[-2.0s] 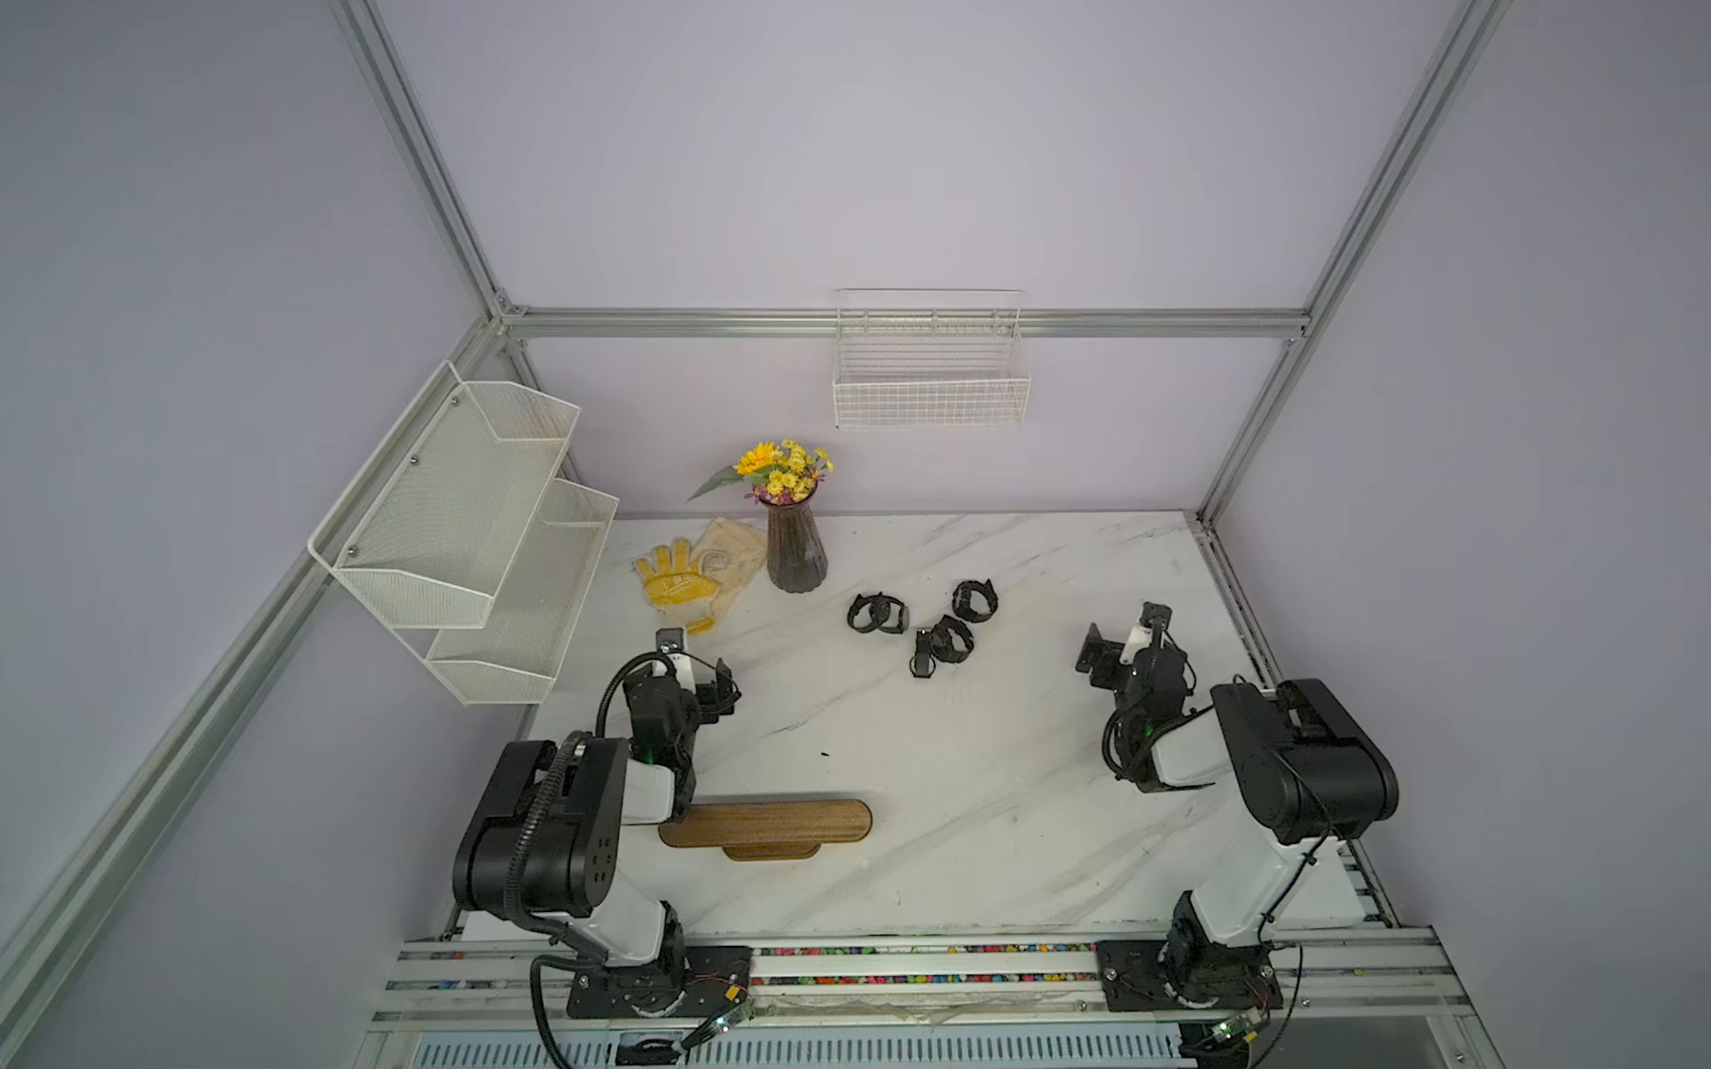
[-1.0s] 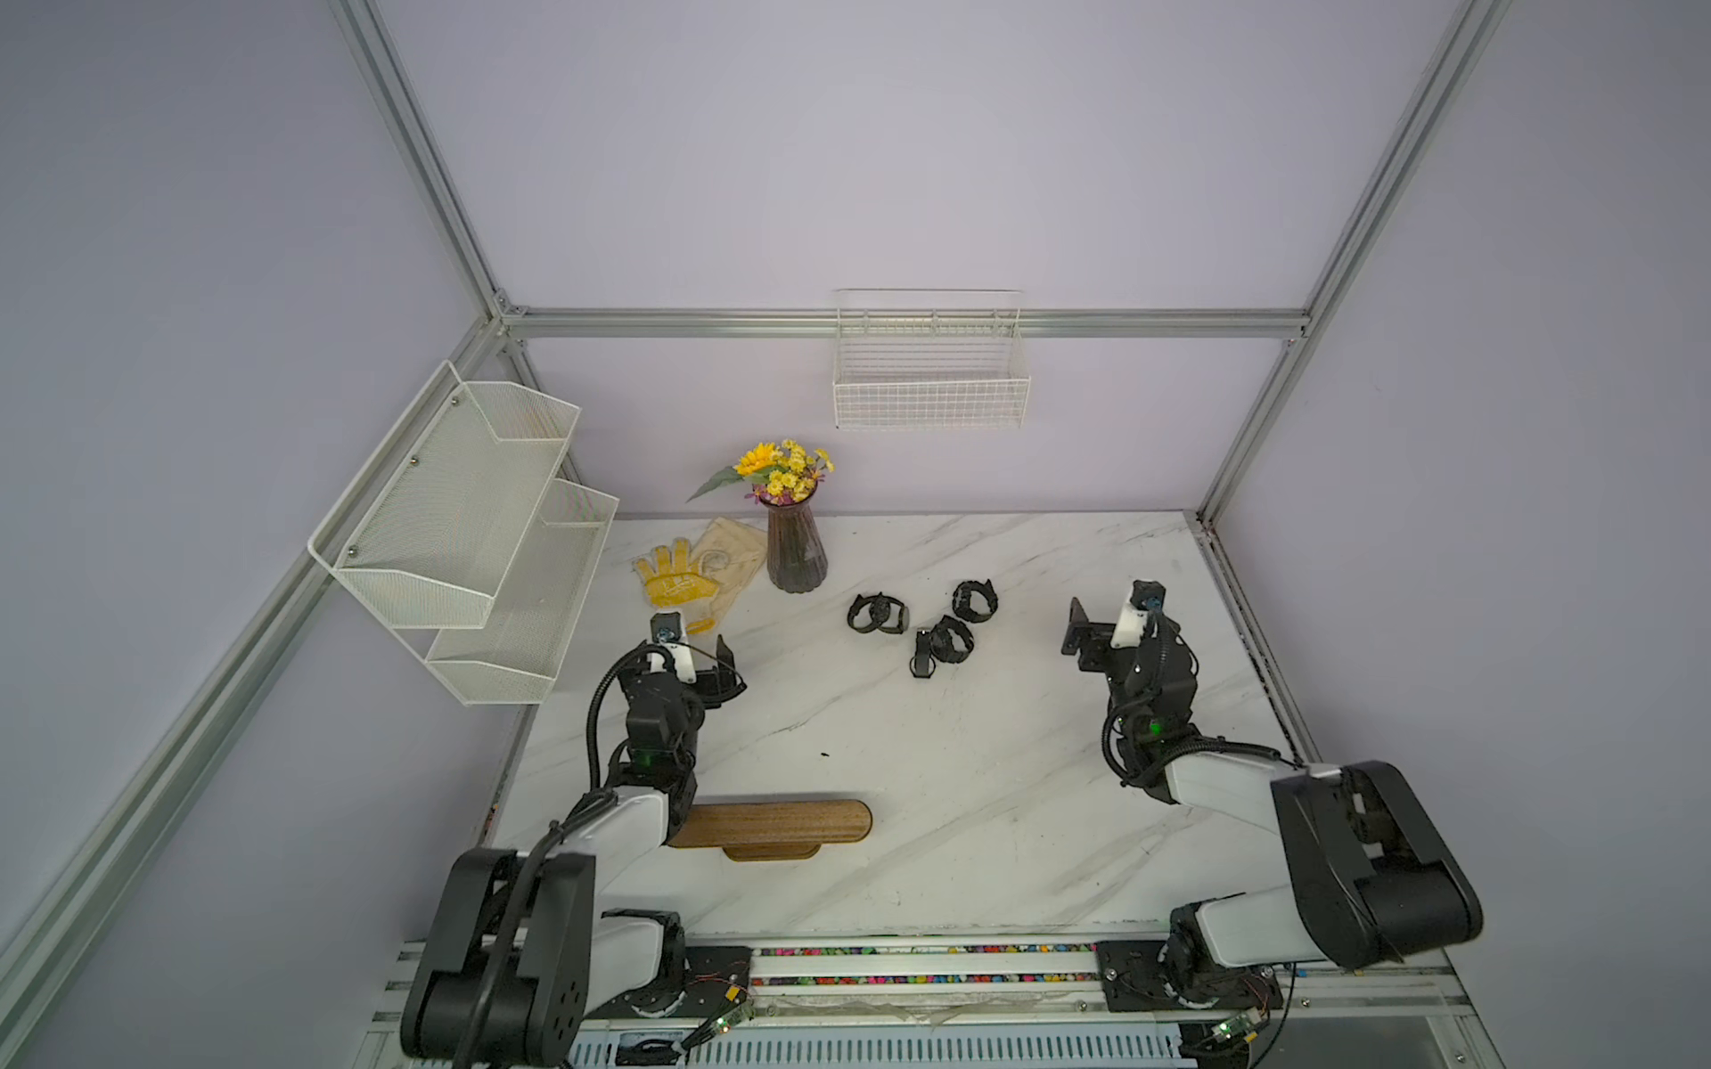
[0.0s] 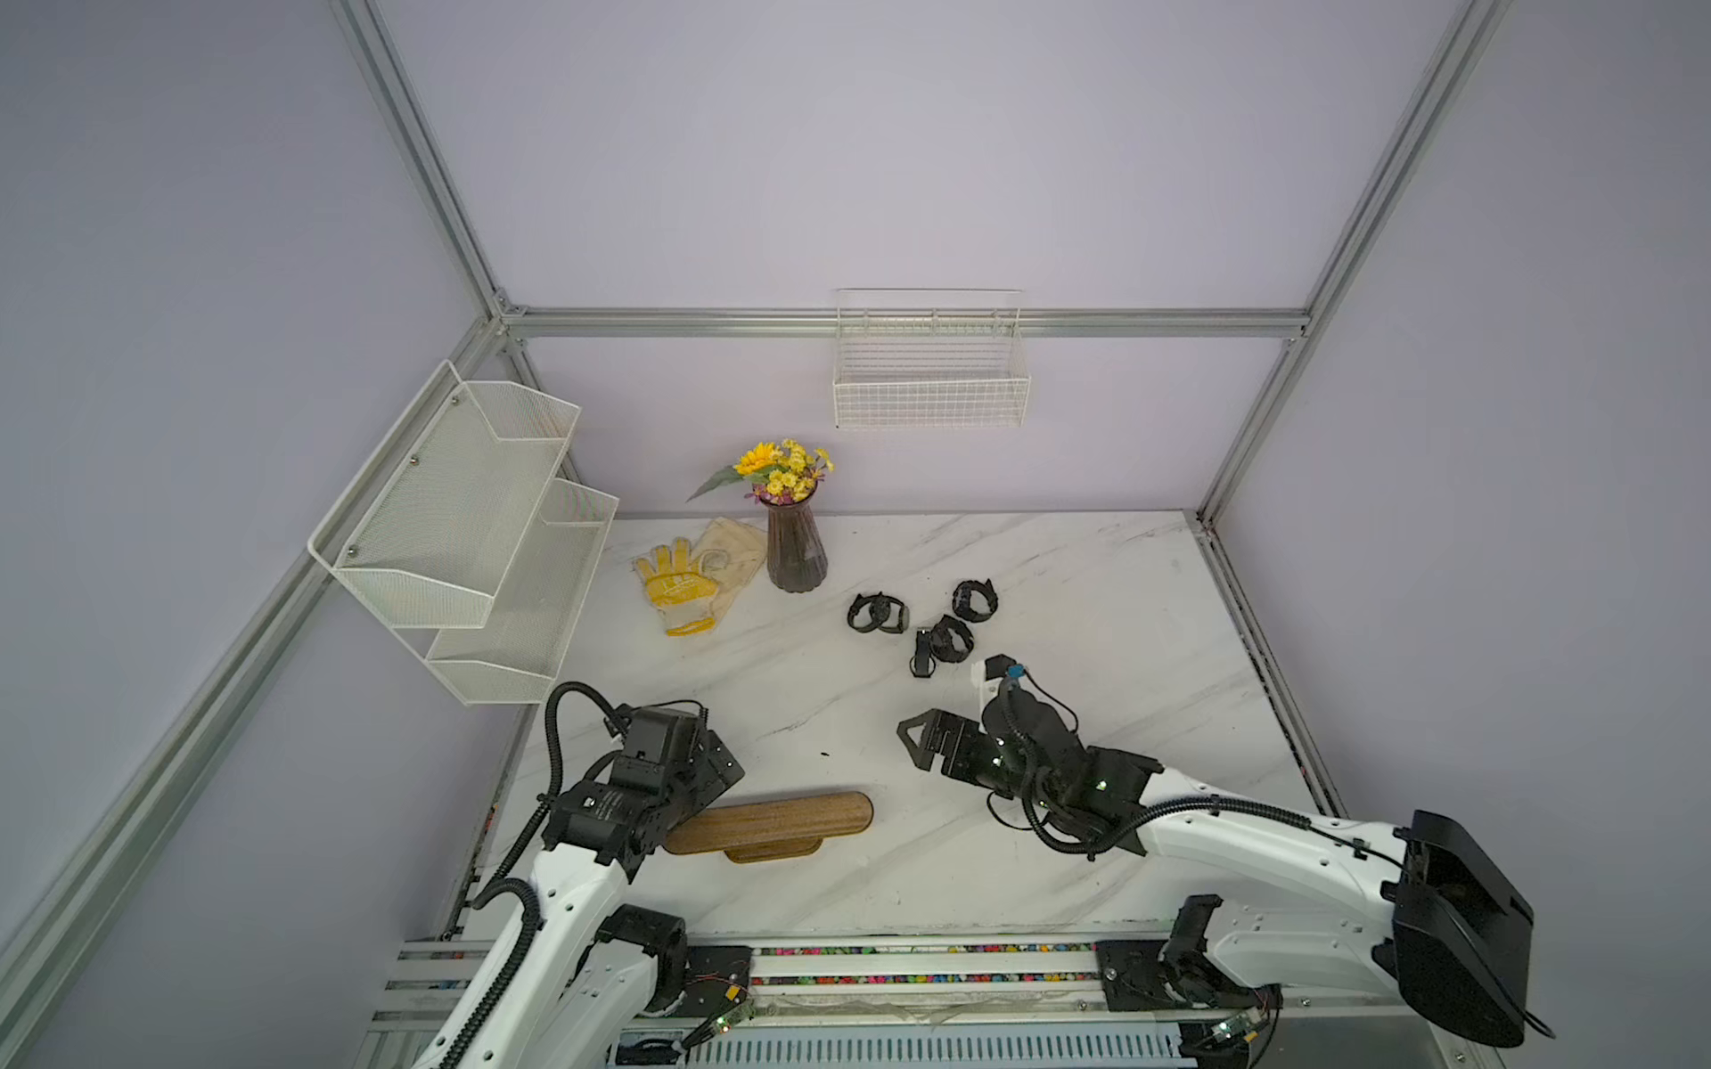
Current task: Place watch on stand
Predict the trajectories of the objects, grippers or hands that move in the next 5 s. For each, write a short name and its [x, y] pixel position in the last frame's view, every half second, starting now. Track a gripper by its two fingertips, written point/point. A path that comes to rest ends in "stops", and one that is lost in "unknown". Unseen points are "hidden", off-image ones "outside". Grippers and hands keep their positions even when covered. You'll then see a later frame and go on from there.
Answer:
wooden watch stand: [767, 826] [767, 826] [766, 827] [765, 828] [765, 831] [765, 817] [779, 779] [797, 728] stops
robot's left gripper: [664, 809]/[726, 759] [649, 837]/[713, 782] [645, 814]/[710, 762] [632, 798]/[697, 746] [626, 787]/[689, 735] [624, 783]/[687, 730] [624, 782]/[686, 729] [626, 777]/[689, 725] [652, 754]/[711, 708] [677, 703]/[732, 662] [678, 703]/[732, 661]
robot's right gripper: [902, 727]/[952, 744] [848, 774]/[903, 782] [819, 789]/[869, 748] [791, 833]/[817, 764] [782, 853]/[796, 779] [783, 833]/[789, 790] [797, 805]/[803, 766] [807, 743]/[814, 708] [811, 754]/[821, 701] [845, 740]/[867, 680] [849, 740]/[875, 681]

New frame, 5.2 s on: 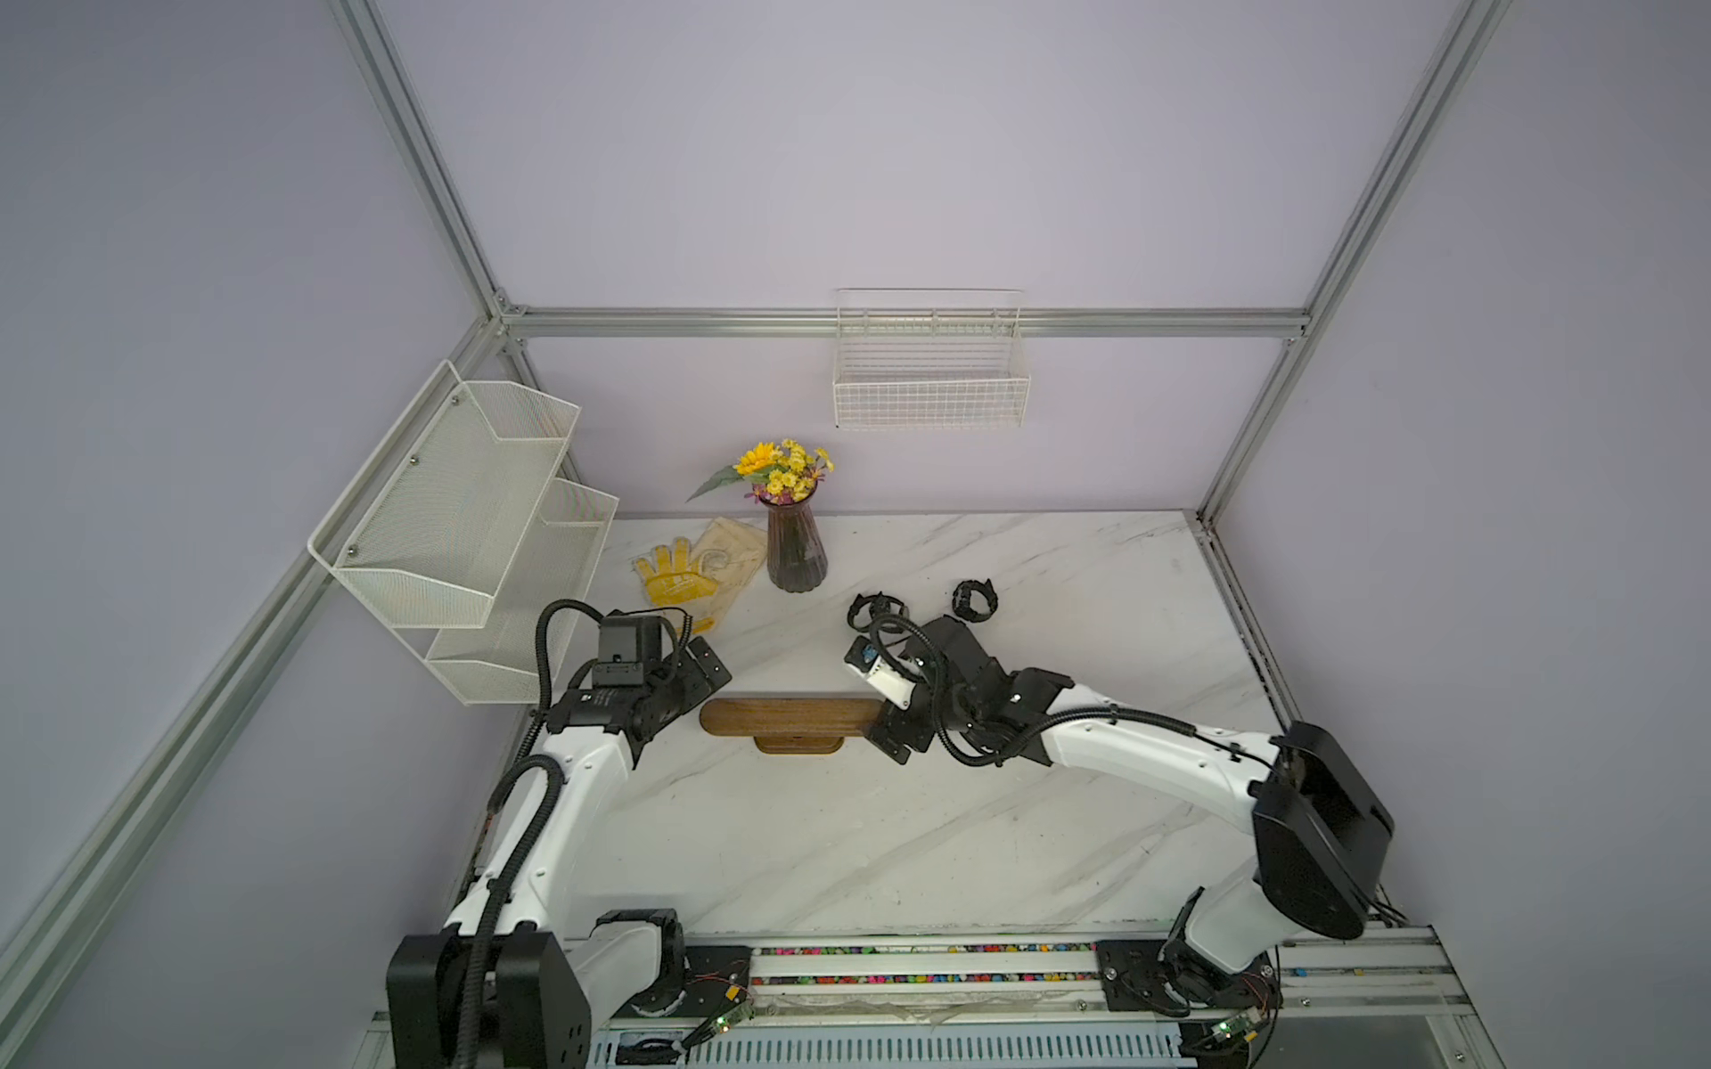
black watch: [973, 601] [973, 601] [973, 601] [973, 604] [982, 609] [985, 604] [985, 604] [987, 613] [992, 619] [977, 617] [920, 633]
robot's left gripper: [659, 706]/[717, 662] [694, 688]/[760, 661] [699, 669]/[766, 649] [700, 671]/[766, 652] [699, 672]/[766, 653] [700, 675]/[766, 655] [700, 675]/[766, 655] [700, 675]/[766, 655] [700, 675]/[767, 656] [710, 674]/[775, 656] [801, 672]/[861, 671]
robot's right gripper: [860, 728]/[893, 668] [948, 605]/[994, 592] [952, 598]/[985, 595] [958, 598]/[993, 593] [995, 630]/[1036, 624] [990, 595]/[1031, 593] [970, 599]/[1002, 595] [969, 611]/[991, 608] [980, 623]/[993, 621] [982, 619]/[994, 617] [905, 660]/[915, 652]

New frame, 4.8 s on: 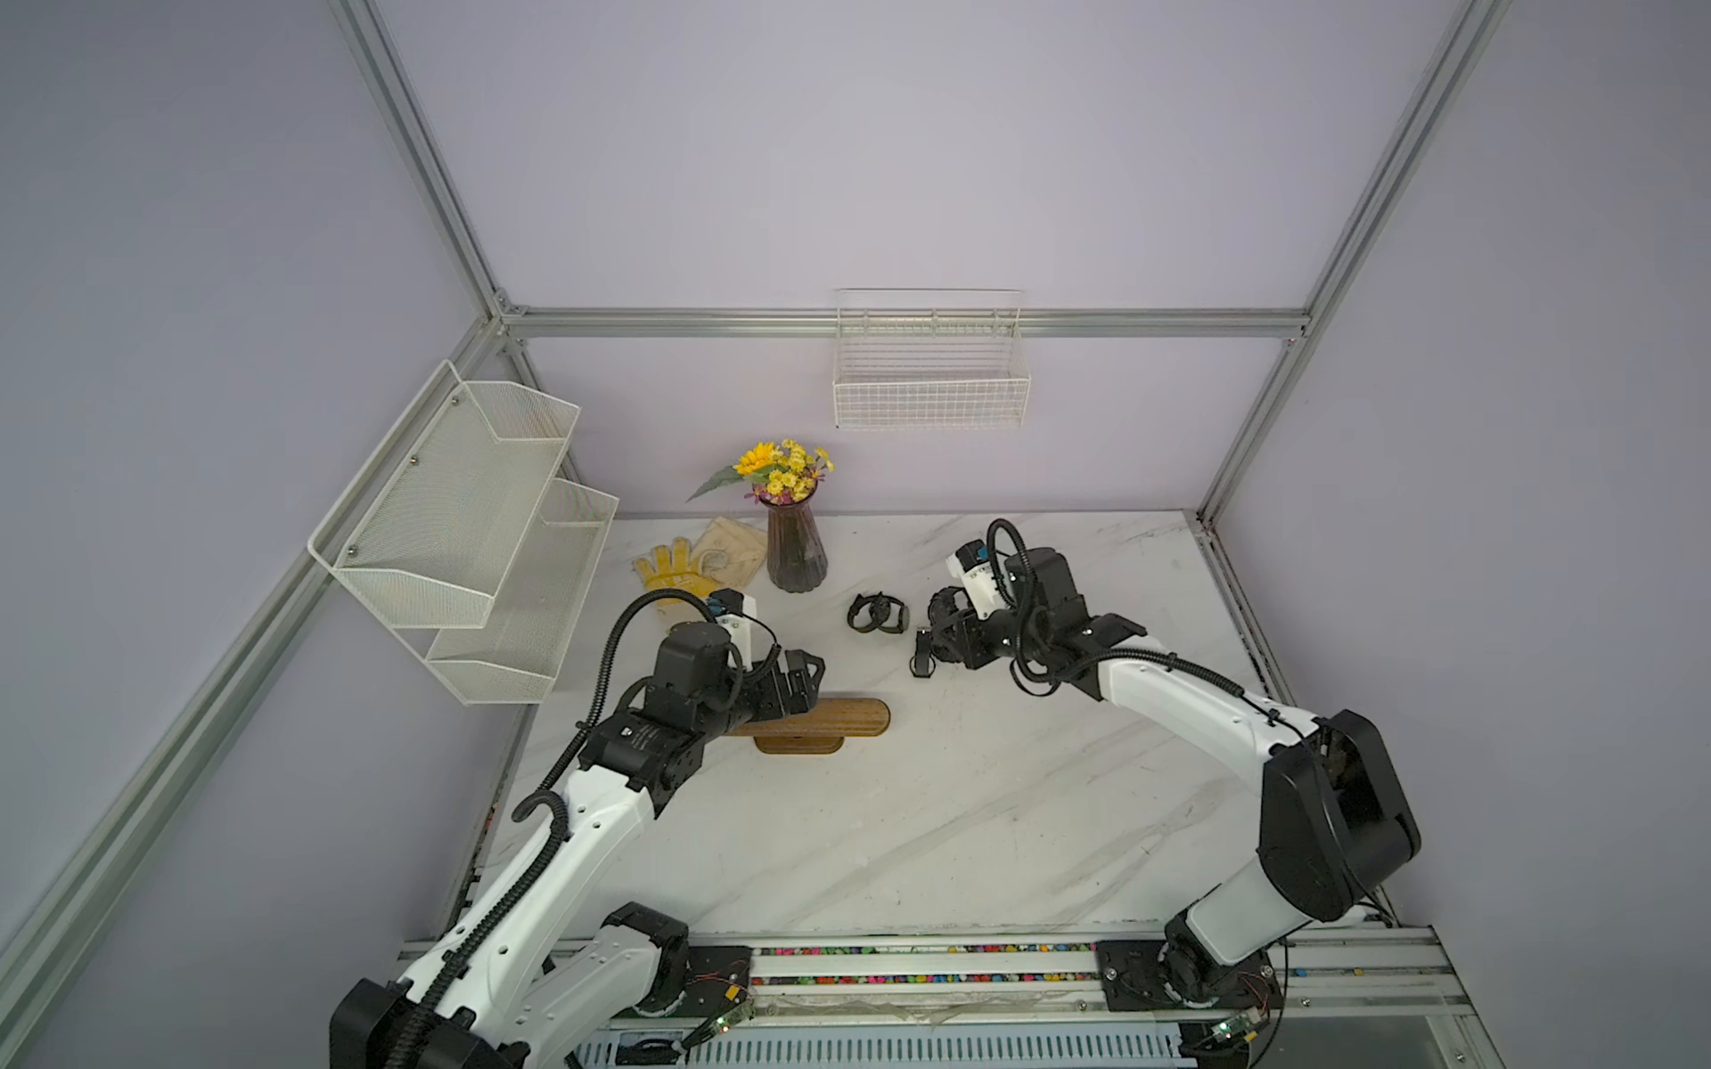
black watch: [946, 617] [879, 657] [859, 670] [850, 676] [845, 676] [839, 676] [839, 676] [842, 678] [840, 679] [837, 670] [829, 670]
robot's left gripper: [761, 673]/[823, 664] [831, 664]/[886, 664] [831, 659]/[877, 655] [836, 663]/[867, 660] [827, 667]/[861, 664] [832, 665]/[855, 664] [826, 668]/[849, 667] [819, 667]/[841, 664] [827, 666]/[849, 663] [829, 661]/[850, 658] [797, 663]/[853, 659]
robot's right gripper: [934, 631]/[945, 626] [876, 679]/[885, 670] [850, 694]/[858, 683] [842, 705]/[849, 694] [841, 710]/[847, 699] [837, 713]/[844, 701] [835, 715]/[848, 694] [840, 723]/[858, 694] [837, 730]/[853, 700] [838, 718]/[840, 712] [835, 709]/[838, 704]

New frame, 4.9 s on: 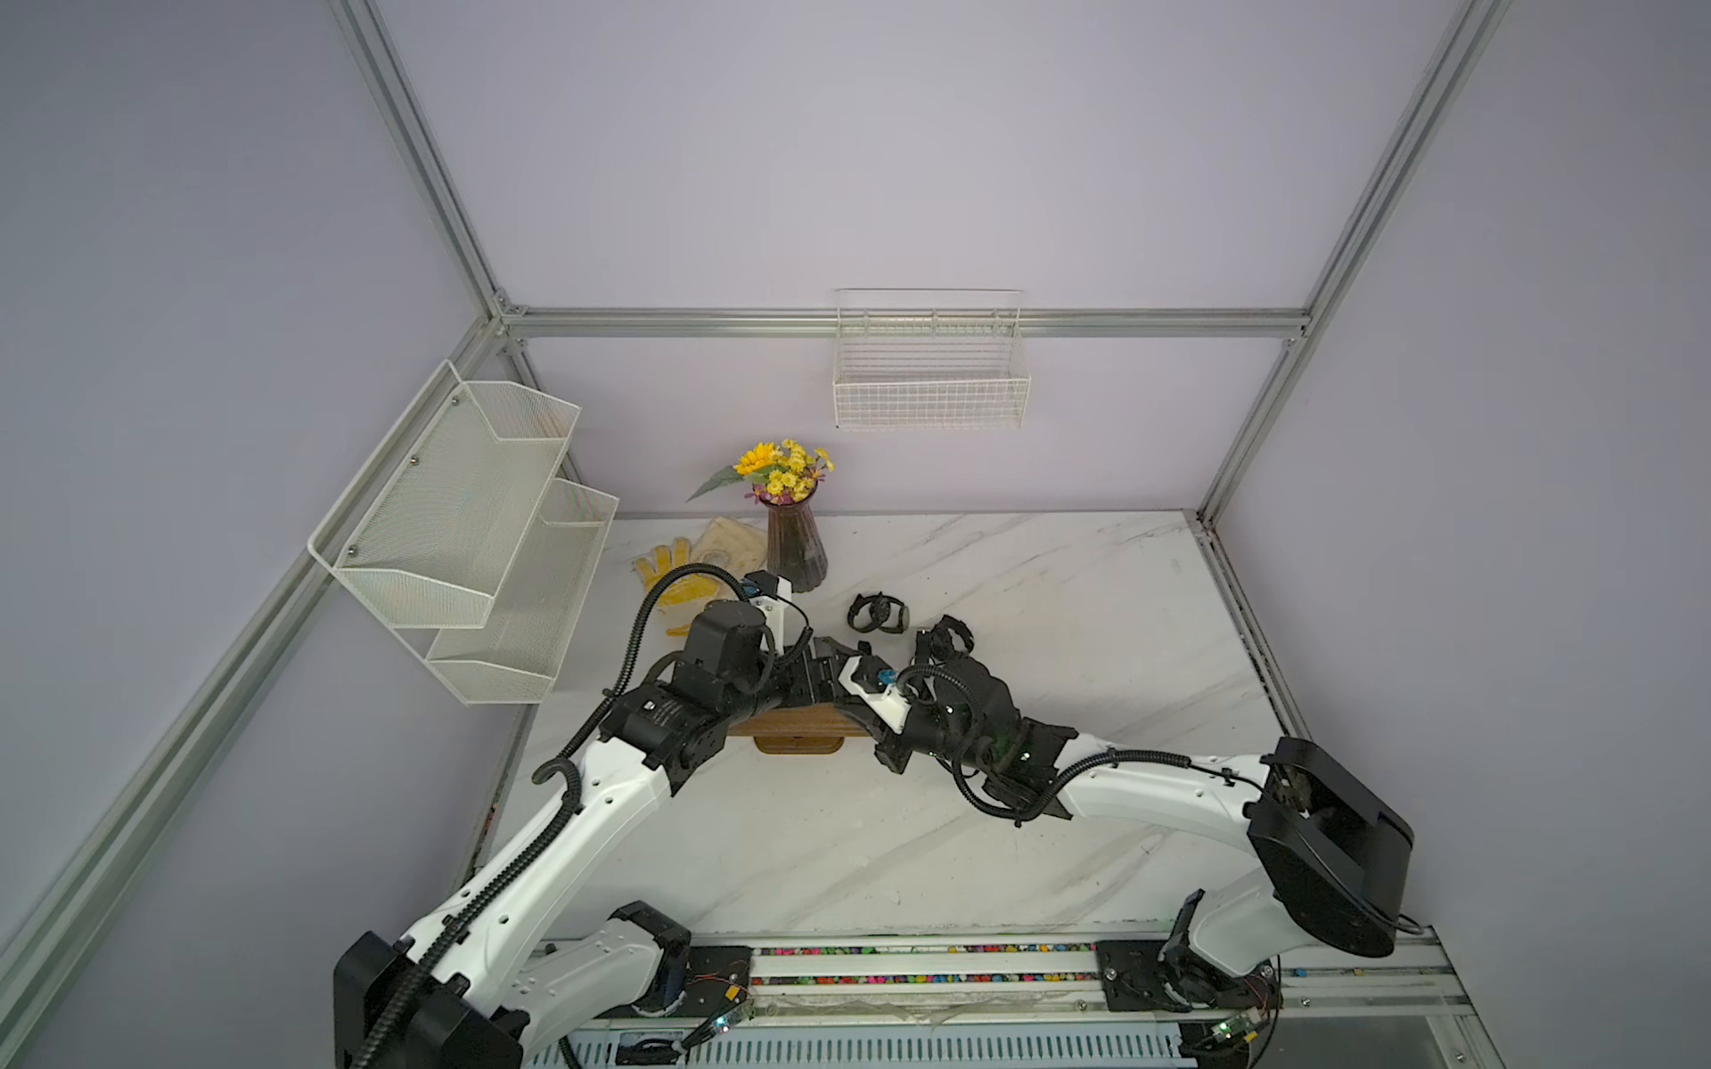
black watch: [829, 668] [829, 676] [828, 683] [826, 687] [826, 690] [821, 695] [729, 699] [682, 713] [691, 711] [699, 715] [709, 716]
robot's left gripper: [797, 662]/[854, 656] [812, 669]/[861, 671] [806, 676]/[856, 676] [807, 678]/[854, 678] [826, 687]/[858, 688] [805, 694]/[839, 693] [702, 698]/[743, 694] [665, 709]/[705, 704] [675, 704]/[714, 699] [684, 711]/[722, 706] [695, 713]/[732, 707]
robot's right gripper: [836, 710]/[839, 704] [832, 717]/[835, 711] [833, 721]/[836, 716] [830, 718]/[833, 713] [829, 719]/[831, 713] [826, 732]/[839, 702] [865, 741]/[888, 701] [876, 737]/[900, 697] [877, 736]/[901, 696] stops

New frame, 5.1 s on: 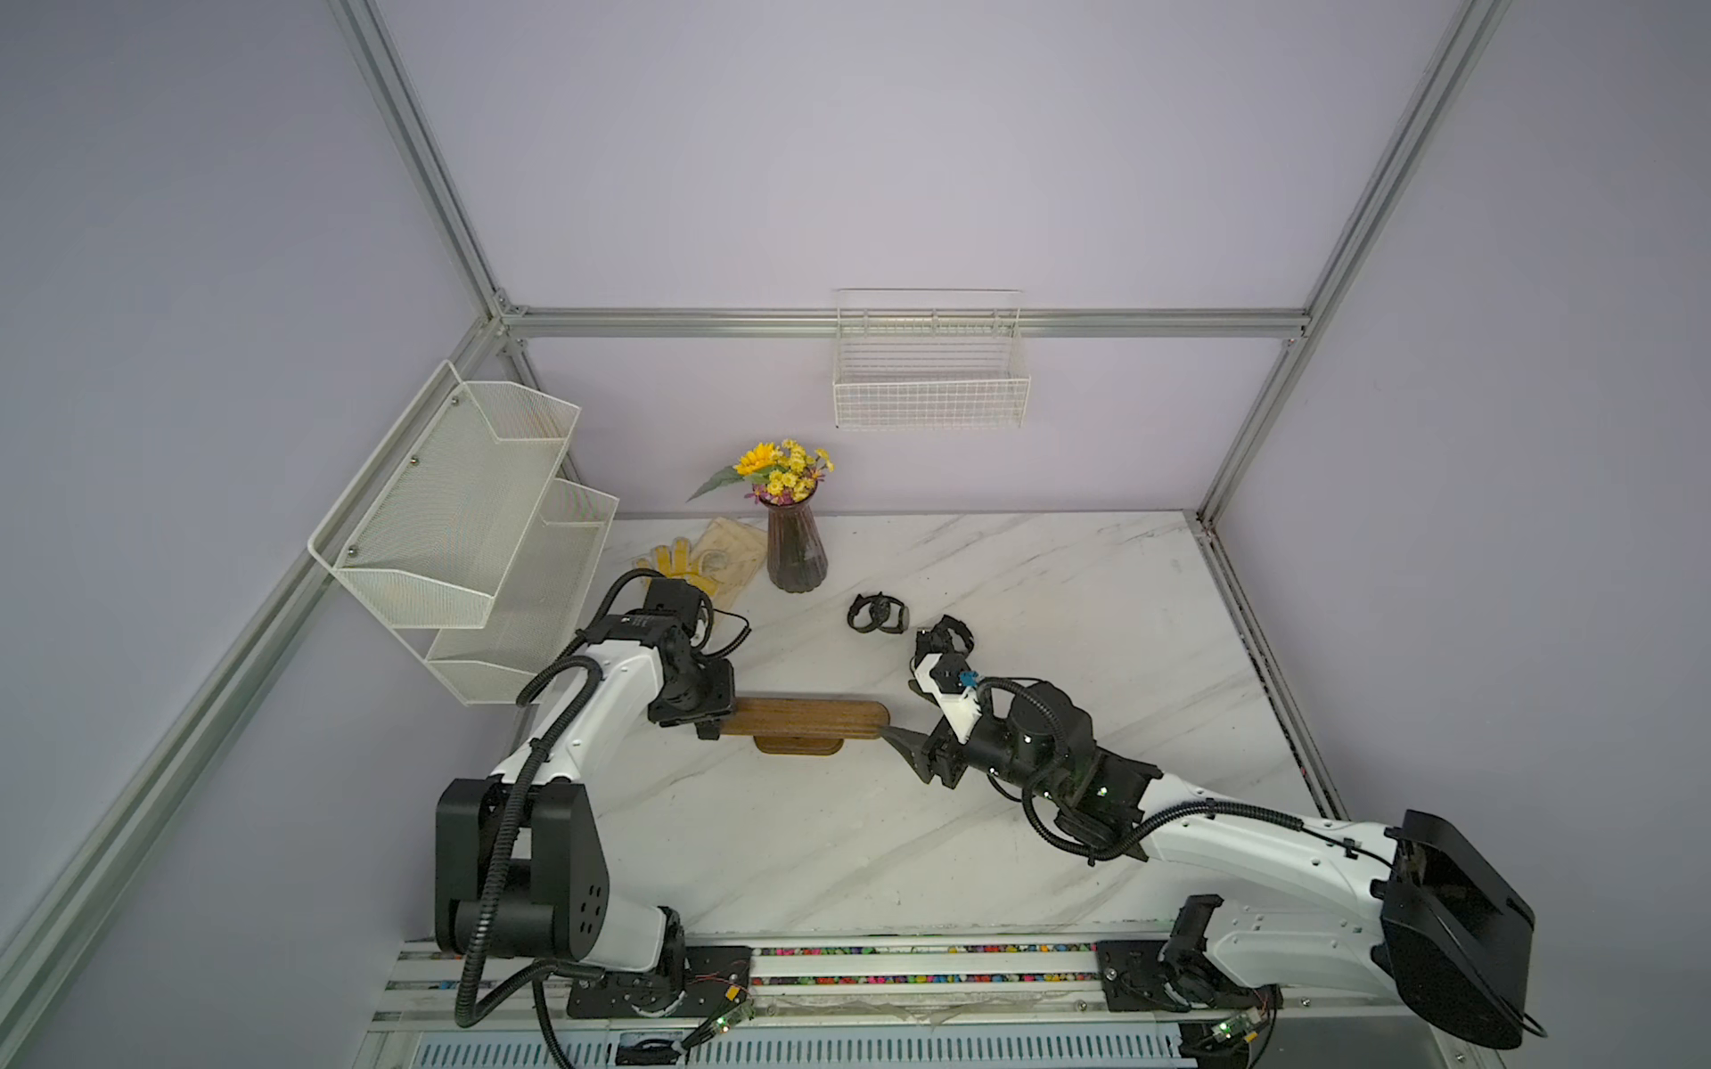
black watch: [711, 716] [719, 716] [730, 716] [739, 719] [757, 716] [767, 719] [776, 721] [784, 720] stops
robot's left gripper: [697, 714]/[734, 708] [704, 716]/[741, 710] [719, 717]/[756, 711] [726, 717]/[764, 711] [745, 717]/[783, 711] [755, 721]/[794, 717] [763, 723]/[801, 720] [775, 726]/[813, 725] [779, 723]/[818, 720] [780, 721]/[821, 717] [770, 722]/[832, 716]
robot's right gripper: [880, 728]/[909, 686] [880, 728]/[909, 687] [881, 731]/[910, 689] [881, 731]/[910, 689] [882, 730]/[912, 689] [883, 739]/[917, 716] [884, 754]/[918, 748] [887, 758]/[907, 755] [891, 734]/[913, 731] [891, 727]/[914, 724] [896, 722]/[928, 717]

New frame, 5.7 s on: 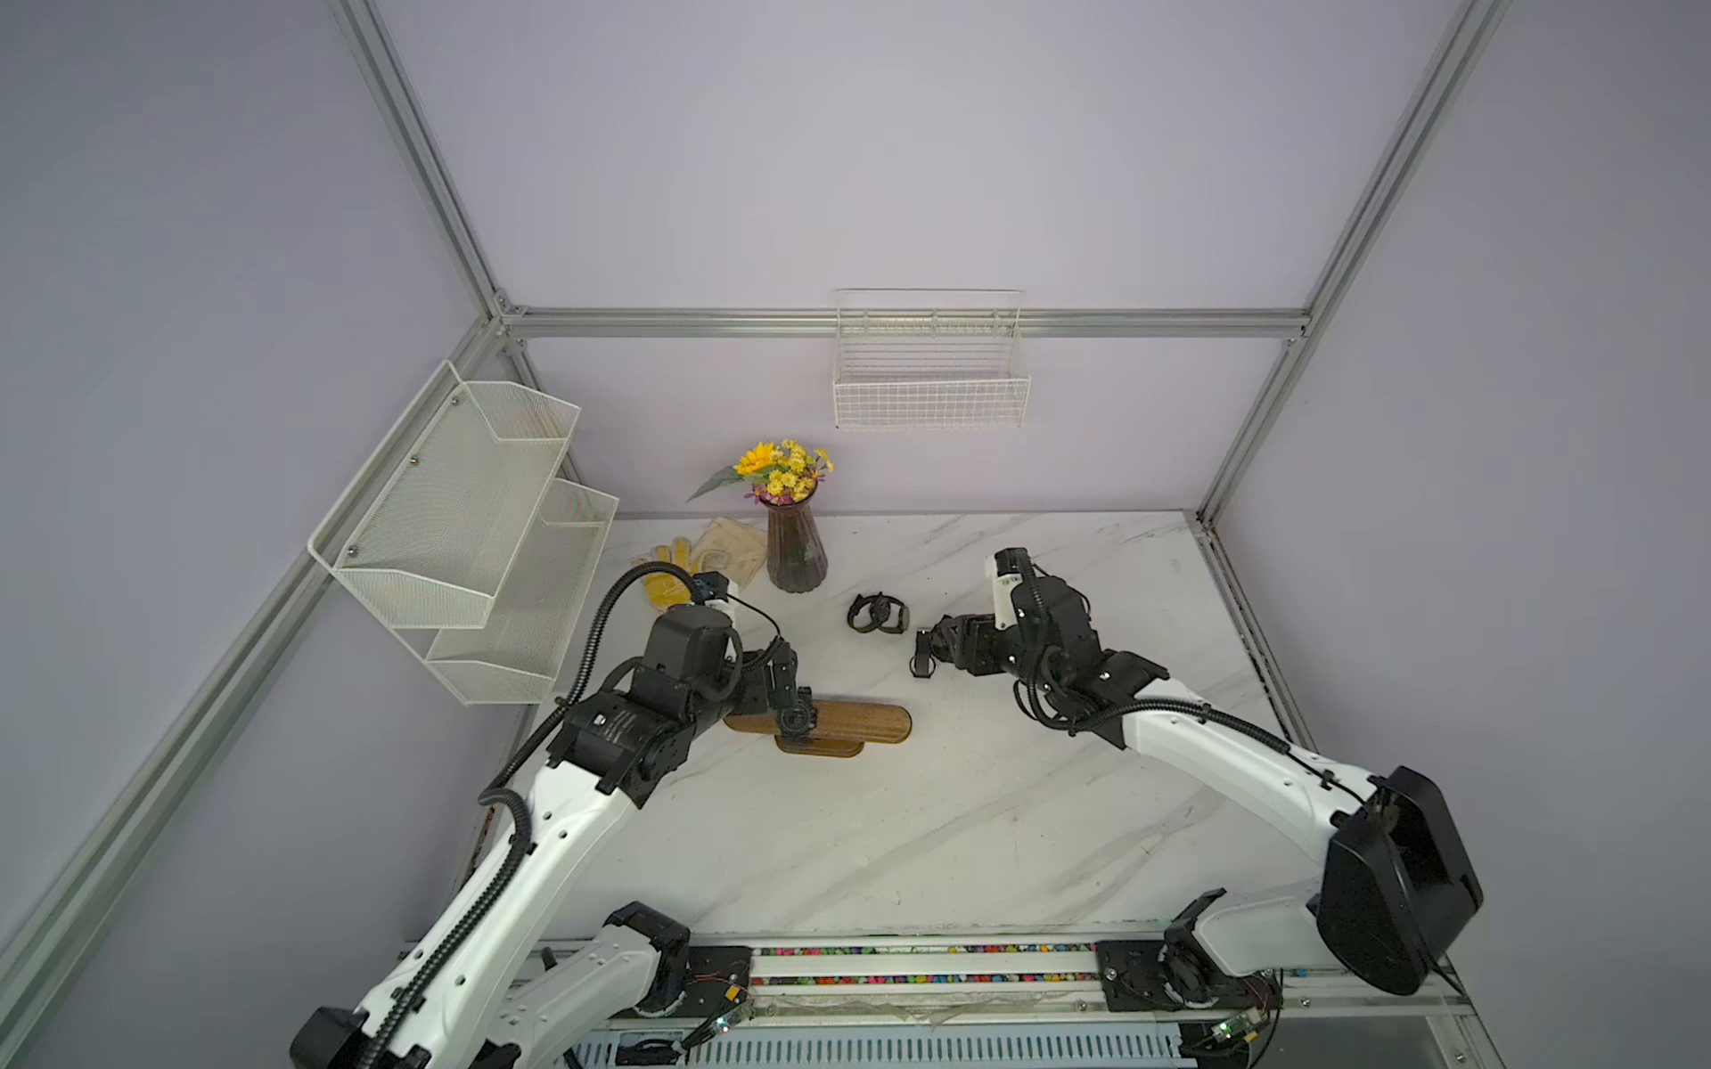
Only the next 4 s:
black watch: [952, 639] [952, 639] [952, 639] [955, 645] [964, 665] [966, 673] [961, 666] [955, 685] [949, 704]
robot's right gripper: [946, 625]/[984, 622] [952, 637]/[978, 633] [940, 640]/[964, 636] [941, 641]/[954, 638] [960, 663]/[972, 660] [956, 690]/[981, 682] [947, 663]/[973, 656] [955, 688]/[969, 683] [943, 713]/[954, 707]

